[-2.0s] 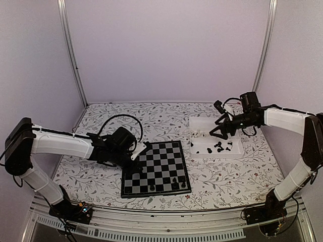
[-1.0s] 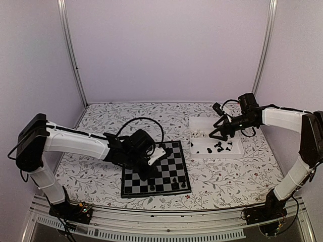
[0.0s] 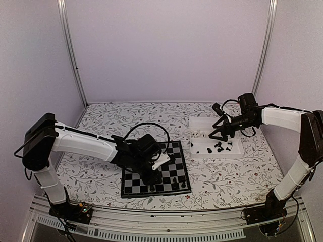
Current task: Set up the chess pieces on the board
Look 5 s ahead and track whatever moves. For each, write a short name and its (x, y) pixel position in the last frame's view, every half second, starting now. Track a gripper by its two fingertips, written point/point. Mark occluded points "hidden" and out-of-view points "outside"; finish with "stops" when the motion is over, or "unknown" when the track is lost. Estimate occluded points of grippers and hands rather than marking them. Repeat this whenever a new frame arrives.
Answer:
robot's left gripper: (159, 179)/(161, 183) (159, 162)/(162, 168) (150, 119)/(163, 132) (167, 130)/(175, 140) (170, 132)/(179, 141) (169, 137)/(177, 146) (164, 138)/(172, 146) (160, 139)/(169, 147) stops
robot's right gripper: (210, 136)/(214, 127) (211, 132)/(216, 123) (218, 140)/(222, 135) (220, 147)/(223, 143) (217, 148)/(221, 144) (213, 144)/(215, 140) (215, 143)/(214, 139) (218, 144)/(216, 140) (218, 146)/(216, 141) (217, 148)/(215, 143) (220, 148)/(218, 143)

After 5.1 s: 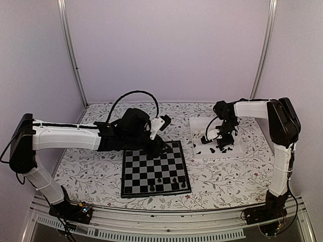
tall black chess piece: (219, 146) (216, 142) (202, 126) (193, 133) (193, 132) (193, 132) (186, 135) (163, 146) (160, 166) (159, 183) (159, 187)
robot's left gripper: (161, 140)/(169, 148) (164, 140)/(172, 148) (182, 135)/(190, 141) (186, 131)/(192, 134) (190, 129)/(192, 130) (190, 131)/(192, 131) (186, 134)/(187, 134) (161, 143)/(162, 144) (158, 170)/(159, 172) (160, 183)/(161, 184) (160, 185)/(161, 187)
robot's right gripper: (221, 148)/(220, 144) (217, 144)/(217, 142) (201, 130)/(201, 129) (193, 135)/(193, 133) (192, 136)/(192, 134) (192, 136)/(192, 134) (192, 135)/(191, 129) (201, 116)/(207, 103) (213, 141)/(221, 132) (211, 138)/(218, 127) (211, 139)/(217, 128)

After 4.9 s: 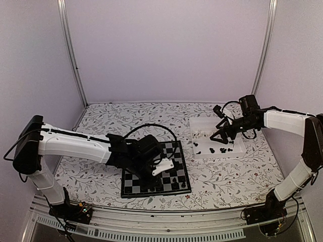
black knight: (212, 150) (212, 150) (212, 150) (212, 150) (212, 150) (212, 150) (207, 144) (202, 138) (197, 130) (194, 128) (192, 131)
robot's left gripper: (160, 185)/(161, 187) (160, 184)/(161, 187) (162, 181)/(164, 187) (167, 144)/(173, 152) (172, 136)/(177, 141) (173, 134)/(179, 140) (172, 136)/(178, 142) (180, 129)/(185, 132) (185, 129)/(189, 127) (190, 130)/(193, 128) (192, 129)/(192, 129)
robot's right gripper: (211, 138)/(217, 127) (211, 140)/(216, 129) (211, 139)/(216, 128) (218, 136)/(222, 128) (221, 152)/(224, 148) (212, 153)/(216, 149) (215, 151)/(216, 149) (209, 137)/(210, 135) (200, 134)/(200, 131) (193, 132)/(194, 129) (192, 135)/(193, 128)

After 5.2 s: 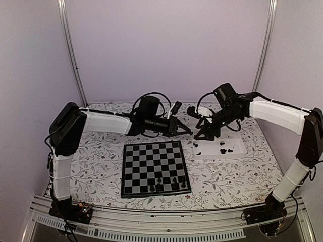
black knight: (191, 133) (156, 146) (137, 180) (136, 187) stops
robot's left gripper: (189, 131)/(189, 131) (157, 138)/(157, 138) (137, 179)/(138, 180) (136, 189)/(136, 190) (136, 189)/(137, 190) (135, 184)/(138, 189) (148, 133)/(159, 143) (161, 131)/(171, 138) (163, 132)/(172, 138) (167, 133)/(175, 139) (177, 127)/(185, 133)
robot's right gripper: (196, 138)/(198, 127) (212, 144)/(216, 135) (211, 143)/(215, 133) (211, 143)/(214, 133) (210, 142)/(214, 131) (211, 140)/(216, 125) (220, 125)/(224, 119) (230, 147)/(233, 144) (229, 152)/(231, 149) (225, 143)/(226, 142) (218, 129)/(219, 129)

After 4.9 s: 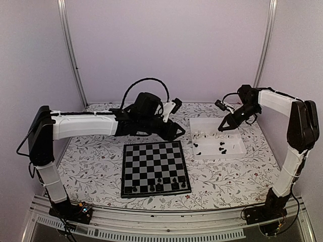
black pawn: (196, 145) (196, 145) hidden hidden hidden hidden (192, 144) (194, 143) (193, 130) stops
black pawn: (225, 151) (225, 151) (224, 151) (223, 151) (221, 150) (219, 150) stops
robot's left gripper: (176, 127)/(184, 132) (173, 132)/(181, 137) (166, 134)/(175, 139) (163, 136)/(172, 141) (163, 136)/(172, 141) (163, 137)/(172, 141) (164, 137)/(173, 141) (166, 136)/(175, 141) (177, 129)/(183, 129) (187, 130)/(191, 129) (191, 130)/(191, 129)
robot's right gripper: (219, 130)/(220, 129) (212, 143)/(213, 142) (199, 148)/(201, 146) (192, 147)/(196, 144) (191, 145)/(192, 144) (191, 147)/(194, 144) (194, 147)/(196, 144) (197, 146)/(198, 144) (195, 133)/(196, 131) (192, 134)/(192, 132) (192, 135)/(192, 133)

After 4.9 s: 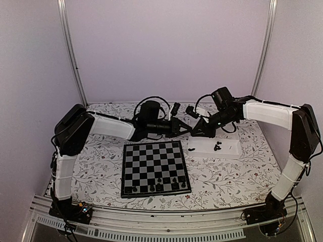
black pawn: (191, 131) (193, 132) (192, 132) (184, 136) hidden hidden hidden hidden hidden hidden hidden
robot's left gripper: (190, 130)/(191, 129) (192, 130)/(192, 129) (192, 129)/(193, 129) (182, 134)/(183, 134) (173, 171)/(173, 172) (167, 184)/(167, 185) (173, 177)/(174, 178) (164, 173)/(164, 174) (154, 174)/(155, 175) (153, 178)/(154, 179) (152, 178)/(154, 181)
robot's right gripper: (192, 135)/(192, 133) (193, 138)/(194, 134) (196, 135)/(196, 134) (210, 139)/(210, 139) (213, 139)/(213, 138) stops

